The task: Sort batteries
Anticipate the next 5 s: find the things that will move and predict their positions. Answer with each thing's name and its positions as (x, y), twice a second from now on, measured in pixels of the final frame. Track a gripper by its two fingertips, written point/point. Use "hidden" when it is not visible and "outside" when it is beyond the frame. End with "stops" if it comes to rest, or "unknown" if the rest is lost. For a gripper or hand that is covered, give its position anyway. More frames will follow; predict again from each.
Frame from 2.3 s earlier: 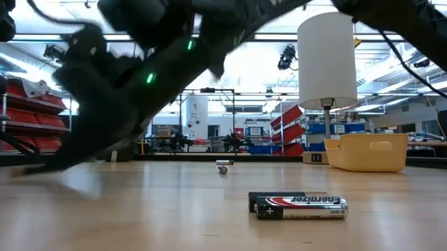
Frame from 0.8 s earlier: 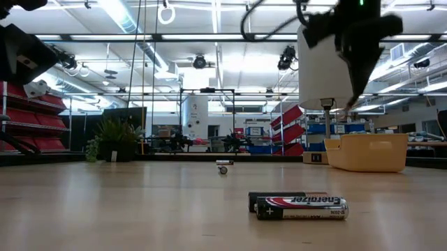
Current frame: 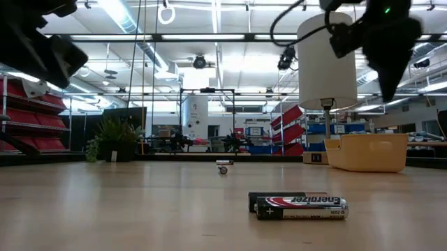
black and copper battery: hidden hidden hidden hidden hidden hidden (377, 91) (353, 104) hidden hidden hidden
robot's left gripper: (64, 85)/(41, 74) (119, 46)/(102, 39) (149, 35)/(136, 29) (150, 55)/(139, 51) (153, 79)/(142, 77) (155, 80)/(145, 79) (155, 80)/(145, 78) (141, 71)/(123, 62) (153, 89)/(131, 81) (167, 103)/(145, 95) (173, 118)/(152, 114)
robot's right gripper: (388, 101)/(387, 101) outside outside outside outside outside (385, 99)/(385, 98) (355, 109)/(358, 108) (331, 99)/(338, 100) (292, 101)/(291, 113) (308, 207)/(291, 200)

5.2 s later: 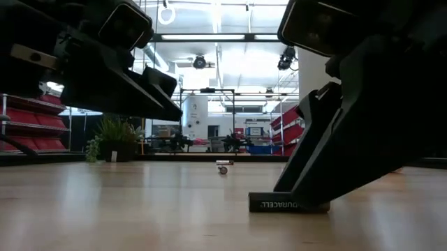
black Duracell battery: (288, 202) (277, 195) (300, 118) (355, 86) hidden hidden hidden hidden hidden hidden hidden
silver and black battery: (223, 169) (223, 169) (223, 169) (223, 169) (223, 169) (223, 169) (223, 169) (223, 169) (223, 169) (222, 169) (281, 171)
robot's left gripper: (176, 116)/(157, 112) (176, 118)/(156, 112) (176, 117)/(157, 112) (191, 119)/(181, 116) (205, 127)/(199, 121) (213, 124)/(213, 120) (220, 123)/(219, 125) (220, 148)/(220, 152) (225, 157)/(230, 159) (222, 164)/(226, 166) (222, 165)/(225, 168)
robot's right gripper: (303, 202)/(287, 196) (302, 220)/(301, 219) (312, 114)/(311, 114) (361, 88)/(361, 88) (365, 102)/(365, 102) (363, 128)/(364, 127) (314, 100)/(320, 101) (280, 59)/(285, 62) stops

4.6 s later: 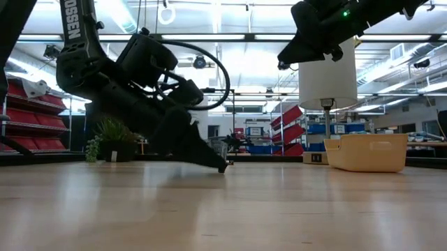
silver and black battery: (221, 169) (294, 171) (351, 170) (362, 170) stops
silver and black battery: (225, 162) (225, 162) (225, 162) (225, 162) (225, 162) (225, 162) (225, 162) (224, 161) (219, 155) (213, 148) hidden
robot's left gripper: (222, 165)/(225, 167) (225, 161)/(227, 164) (242, 156)/(246, 161) (227, 137)/(231, 135) (225, 143)/(229, 143) (225, 155)/(231, 154) (220, 160)/(222, 161) (220, 162)/(221, 164) (220, 163)/(220, 164) (216, 154)/(217, 155) (143, 107)/(142, 107)
robot's right gripper: (278, 59)/(283, 61) (278, 57)/(283, 59) (284, 66)/(288, 69) (285, 67)/(288, 69) (287, 70)/(290, 72) stops

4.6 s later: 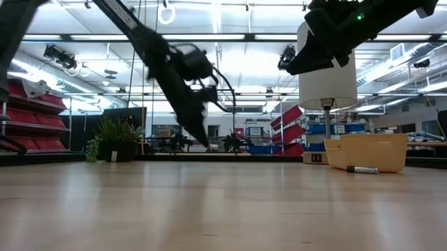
robot's left gripper: (209, 146)/(209, 147) (121, 98)/(120, 97) outside outside outside outside outside outside outside outside outside
robot's right gripper: (287, 71)/(290, 73) (287, 72)/(290, 73) (270, 89)/(274, 90) (252, 62)/(255, 64) (252, 57)/(254, 61) (254, 56)/(256, 60) (255, 56)/(257, 61) (256, 57)/(258, 62) (256, 57)/(258, 62) (250, 60)/(249, 70) (216, 48)/(211, 62)

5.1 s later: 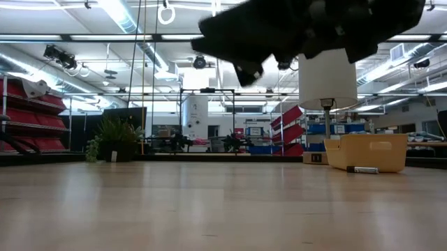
robot's left gripper: outside outside outside (90, 94)/(14, 83) (163, 106)/(74, 82) (205, 120)/(118, 98) (159, 153)/outside (127, 167)/outside outside outside outside
robot's right gripper: (206, 32)/(200, 45) (212, 48)/(205, 59) (311, 70)/(282, 81) (435, 37)/(371, 62) outside (439, 71)/(364, 97) (427, 52)/(344, 90) outside outside outside outside/(414, 241)

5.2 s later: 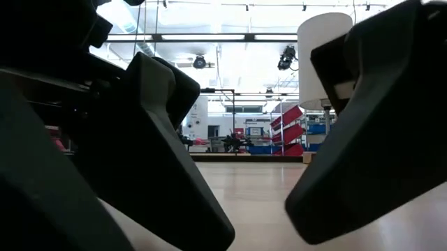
robot's left gripper: (217, 250)/outside (225, 237)/outside (189, 156)/(174, 172) (106, 171)/(14, 186) outside outside (245, 230)/outside (265, 219)/(275, 246) outside outside outside
robot's right gripper: outside/(345, 227) outside/(305, 229) outside/(257, 199) outside/(262, 235) outside outside outside outside outside/(243, 223) outside outside

